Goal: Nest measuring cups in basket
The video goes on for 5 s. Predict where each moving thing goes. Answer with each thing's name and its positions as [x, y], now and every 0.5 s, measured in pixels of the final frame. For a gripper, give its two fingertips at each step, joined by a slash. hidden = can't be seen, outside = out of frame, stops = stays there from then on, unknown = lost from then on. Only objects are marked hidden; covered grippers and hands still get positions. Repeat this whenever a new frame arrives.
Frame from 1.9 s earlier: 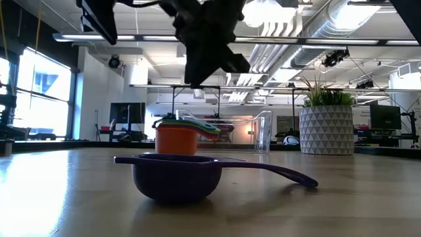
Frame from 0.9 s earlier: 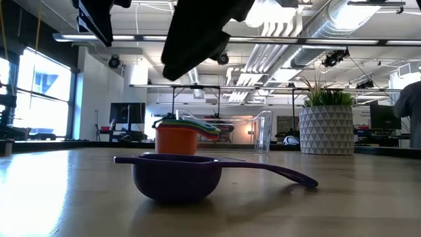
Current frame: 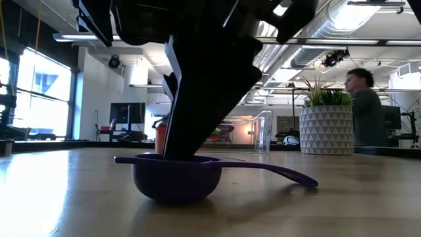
purple measuring cup: [192, 176] [201, 174] [169, 153] [181, 119] [183, 112] [185, 105] [187, 110] [187, 113] [187, 113] [185, 122] [185, 122]
robot's left gripper: [110, 46]/[111, 43] [110, 47]/[111, 43] [110, 47]/[111, 43] [111, 47]/[111, 43] [106, 33]/[106, 29] [101, 24]/[101, 20] [101, 24]/[101, 20] [101, 24]/[101, 20] [101, 24]/[101, 20] [101, 24]/[101, 20] [95, 16]/[96, 11]
robot's right gripper: [174, 167]/[171, 167] [182, 178]/[182, 178] [163, 157]/[163, 157] [175, 124]/[175, 124] [170, 105]/[170, 105] [186, 103]/[186, 103] [188, 113]/[188, 113] [188, 114]/[189, 114] [188, 114]/[189, 114] [185, 114]/[191, 115] [180, 109]/[188, 111]

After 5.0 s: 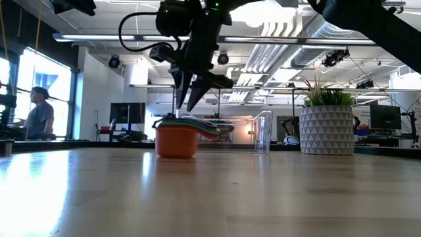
robot's left gripper: [95, 16]/[96, 11] [88, 1]/outside outside [98, 14]/[92, 6] [103, 52]/[99, 47] stops
robot's right gripper: [180, 109]/[188, 111] [172, 79]/[179, 83] [175, 59]/[182, 64] [177, 54]/[185, 59] [182, 48]/[189, 53] [197, 50]/[204, 54] [208, 86]/[215, 89] [208, 97]/[215, 99] [190, 105]/[211, 111] [185, 131]/[207, 133] [188, 140]/[202, 140]

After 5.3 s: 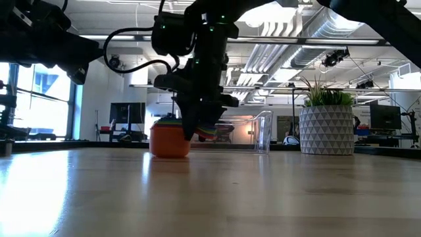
purple measuring cup: [180, 122] [181, 122] [181, 122] [180, 121] [183, 112] [192, 91] [201, 69] [206, 94] [214, 113] [222, 123] [229, 125]
stack of colourful measuring cups: [176, 138] [177, 138] [177, 137] [176, 136] [179, 127] [189, 104] [198, 81] [204, 105] [212, 124] [221, 133] [227, 135]
robot's right gripper: [190, 140]/[200, 141] [192, 140]/[201, 140] [193, 138]/[202, 139] [191, 138]/[200, 138] [191, 136]/[200, 136] [191, 110]/[199, 111] [209, 82]/[215, 83] [217, 97]/[222, 98] [225, 120]/[229, 120] [235, 125]/[239, 126] [237, 125]/[244, 126]

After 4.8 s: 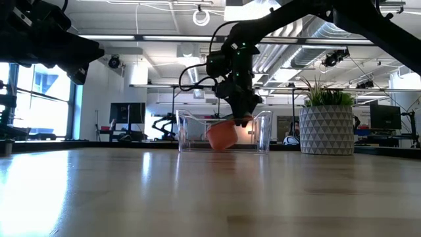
robot's right gripper: [239, 126]/[243, 126] [236, 125]/[244, 127] [235, 112]/[244, 114] [210, 52]/[217, 58] [246, 37]/[249, 53] [297, 38]/[293, 56] [323, 46]/[313, 67] [327, 41]/[317, 59] [322, 53]/[316, 67] [322, 56]/[317, 70] [322, 57]/[317, 71]

